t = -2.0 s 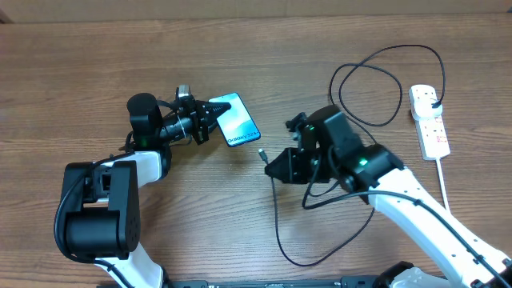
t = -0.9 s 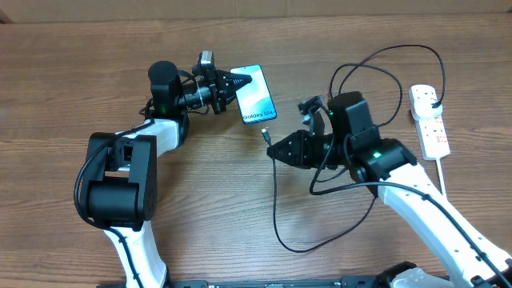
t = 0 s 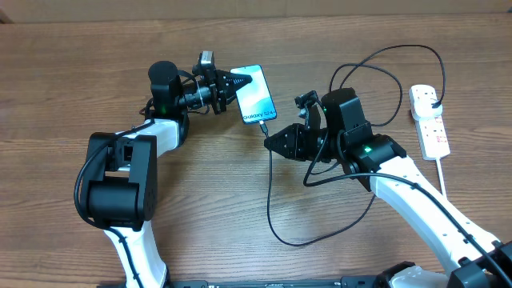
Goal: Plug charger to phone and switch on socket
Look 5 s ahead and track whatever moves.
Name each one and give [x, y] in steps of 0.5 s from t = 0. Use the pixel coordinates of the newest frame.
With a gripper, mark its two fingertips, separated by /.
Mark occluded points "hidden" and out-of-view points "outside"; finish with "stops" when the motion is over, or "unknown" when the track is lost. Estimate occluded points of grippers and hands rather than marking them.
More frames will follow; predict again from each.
blue-screen Galaxy smartphone: [254, 94] [254, 94] [254, 94] [254, 94] [256, 97] [258, 99] [258, 99] [259, 100] [263, 109] [264, 120] [256, 136]
black charger cable plug: [264, 128] [264, 128] [263, 129] [262, 130] [262, 133] [262, 135] [262, 136] [263, 138] [263, 148] [262, 158] [257, 173]
robot's left gripper: [251, 80]/[251, 79] [251, 79]/[251, 79] [252, 79]/[252, 79] [252, 78]/[252, 78] [255, 80]/[255, 80] [258, 83]/[258, 83] [259, 83]/[259, 83] [259, 83]/[259, 83] [268, 95]/[268, 95] [267, 105]/[267, 105] [257, 126]/[257, 126]
robot's right gripper: [268, 143]/[268, 143] [267, 144]/[267, 144] [266, 144]/[266, 144] [264, 141]/[264, 141] [264, 142]/[264, 142] [263, 144]/[263, 144] [263, 144]/[263, 144] [263, 143]/[263, 143] [266, 144]/[283, 149] [298, 177]/[330, 171] [301, 177]/[334, 169]

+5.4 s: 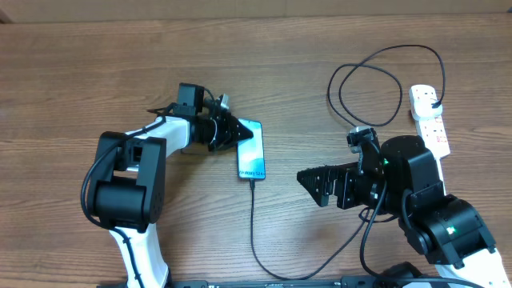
robot's left gripper: [248, 136]/[252, 134] [236, 147]/[251, 137] [205, 150]/[227, 135] [221, 55]/[262, 60] [210, 80]/[252, 98] stops
robot's right gripper: [301, 177]/[334, 170] [301, 178]/[334, 171] [305, 172]/[339, 166] [367, 104]/[402, 120] [434, 89]/[464, 114] [466, 96]/[466, 96] [459, 110]/[459, 110] [449, 116]/[449, 116] [441, 116]/[441, 116] stops

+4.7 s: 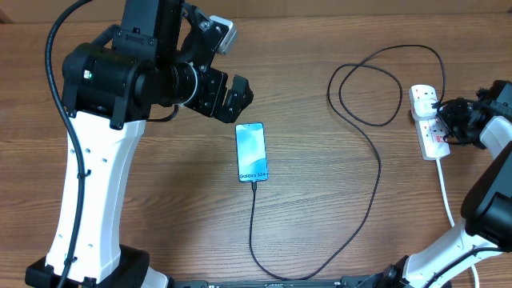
robot's right gripper: [441, 117]/[441, 117] [439, 119]/[439, 119] [438, 119]/[438, 119] [434, 122]/[434, 122] [424, 129]/[424, 129] [443, 103]/[443, 103] [339, 119]/[340, 119] [327, 133]/[364, 131] [340, 138]/[378, 137] [348, 155]/[393, 142] [351, 168]/[392, 152]

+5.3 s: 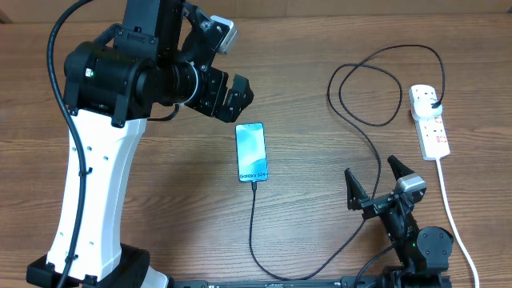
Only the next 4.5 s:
robot's left gripper: [209, 79]/[251, 97] [208, 79]/[251, 97] [208, 79]/[251, 97] [116, 134]/[179, 157] [143, 171]/[185, 174] [158, 169]/[191, 170] [159, 168]/[194, 171] stops

